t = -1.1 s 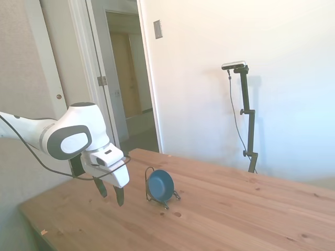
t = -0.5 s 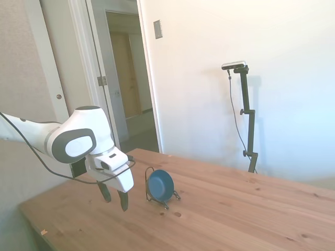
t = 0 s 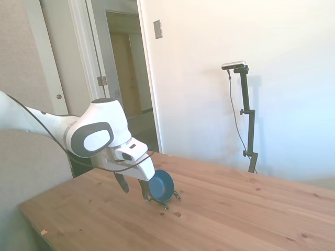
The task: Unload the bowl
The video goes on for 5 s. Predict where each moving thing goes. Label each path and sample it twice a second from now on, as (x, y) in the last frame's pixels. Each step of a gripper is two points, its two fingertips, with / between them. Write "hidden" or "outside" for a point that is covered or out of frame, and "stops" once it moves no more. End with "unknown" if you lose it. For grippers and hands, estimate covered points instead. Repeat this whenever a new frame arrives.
blue bowl: (160, 186) (160, 186) (160, 186) (160, 186) (160, 186) (160, 186) (161, 185) (157, 184) (147, 192) (142, 206) (138, 219)
gripper: (145, 197)/(128, 191) (162, 187)/(143, 184) (160, 186)/(140, 185) (159, 188)/(139, 187) (156, 188)/(139, 186) (152, 186)/(143, 186) (147, 185)/(147, 185) (143, 181)/(143, 181) (121, 197)/(121, 197) (116, 214)/(116, 214) (125, 222)/(125, 222)

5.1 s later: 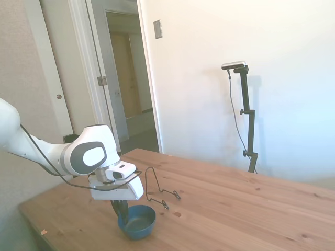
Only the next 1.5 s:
gripper: (125, 221)/(125, 221) (128, 223)/(124, 223) (133, 219)/(121, 218) (127, 204)/(112, 200)

